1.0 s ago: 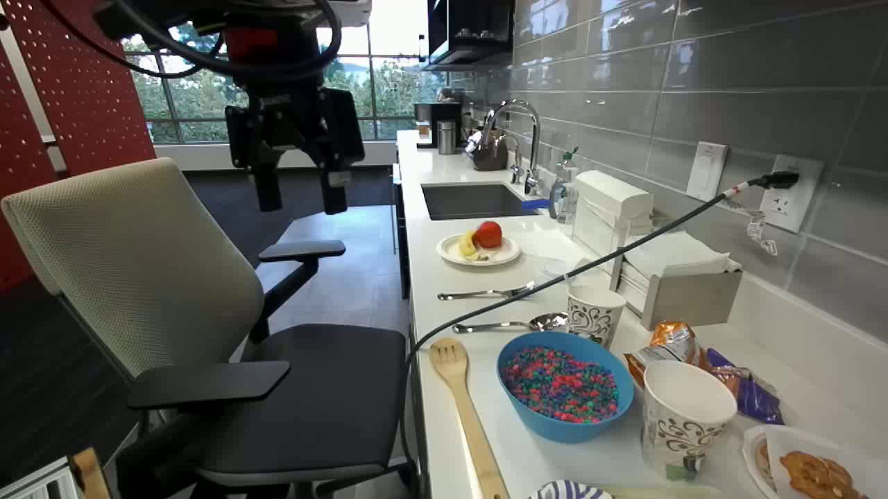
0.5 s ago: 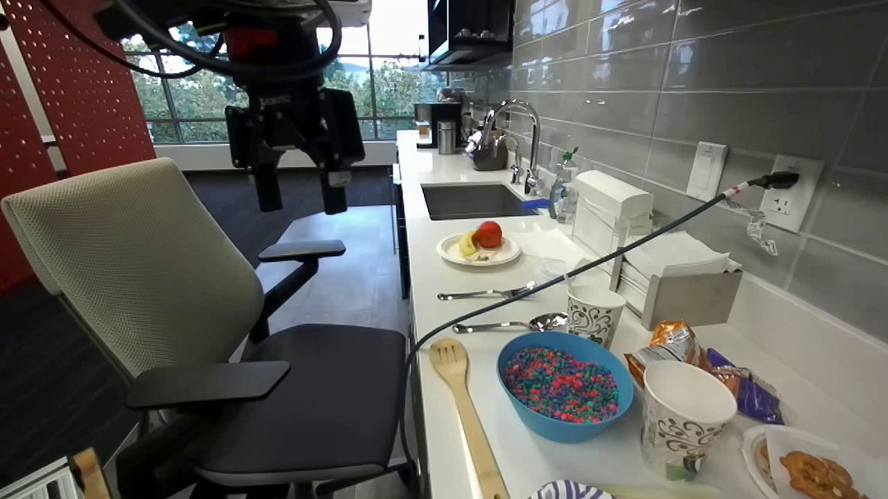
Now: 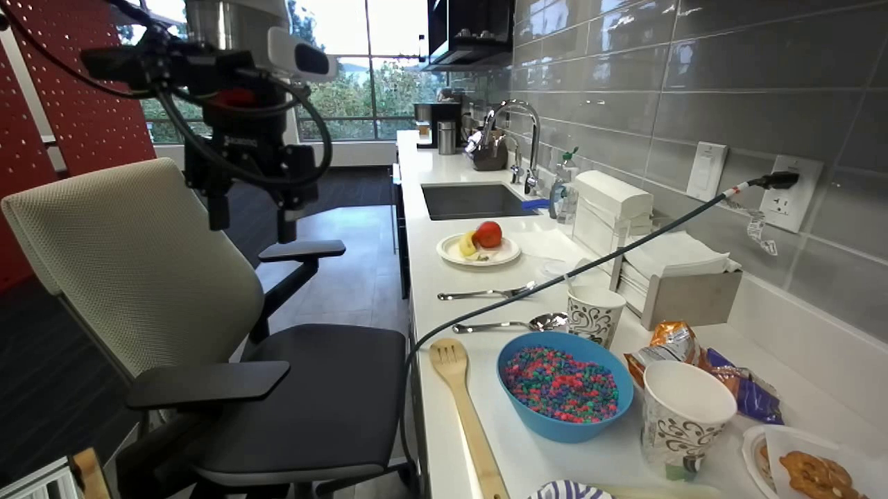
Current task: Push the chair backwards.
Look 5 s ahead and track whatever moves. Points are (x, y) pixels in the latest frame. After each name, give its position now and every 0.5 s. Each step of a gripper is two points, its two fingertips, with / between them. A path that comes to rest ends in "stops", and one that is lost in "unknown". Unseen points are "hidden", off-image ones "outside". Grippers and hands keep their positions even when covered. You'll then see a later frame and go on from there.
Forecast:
office chair with grey mesh back: (216, 337) (216, 337) (216, 337) (216, 337) (216, 337) (216, 337) (214, 338) (195, 341) (163, 346) (132, 351) (117, 353)
gripper: (284, 244)/(221, 233) (182, 273)/(136, 262) (118, 240)/(113, 237) (119, 234)/(118, 234) (107, 227)/(106, 227) (81, 224)/(81, 224) (76, 222)/(76, 222) (61, 219)/(61, 219) outside outside (85, 219)/(84, 219)

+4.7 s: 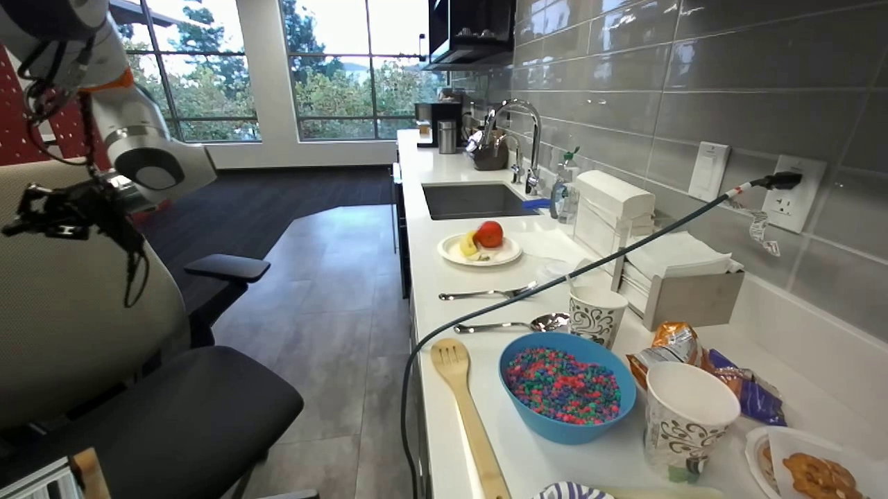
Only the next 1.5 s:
gripper: (5, 234)/(4, 233) (114, 211)/(113, 210) (124, 186)/(102, 177) (155, 158)/(88, 140)

